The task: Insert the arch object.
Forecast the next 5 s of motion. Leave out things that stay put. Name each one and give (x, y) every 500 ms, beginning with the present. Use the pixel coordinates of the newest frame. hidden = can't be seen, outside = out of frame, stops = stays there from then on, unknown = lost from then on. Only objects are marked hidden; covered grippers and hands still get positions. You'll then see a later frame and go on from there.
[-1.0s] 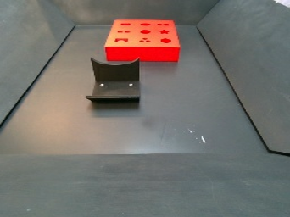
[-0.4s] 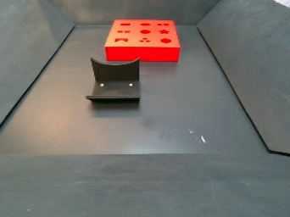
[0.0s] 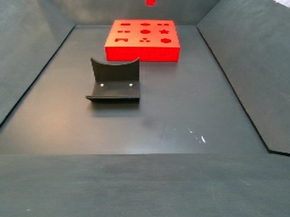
red arch-shaped peg: (150, 2) (145, 5) (138, 8) (131, 11) (126, 12) (121, 15) (118, 19) (119, 19) (120, 19) stops

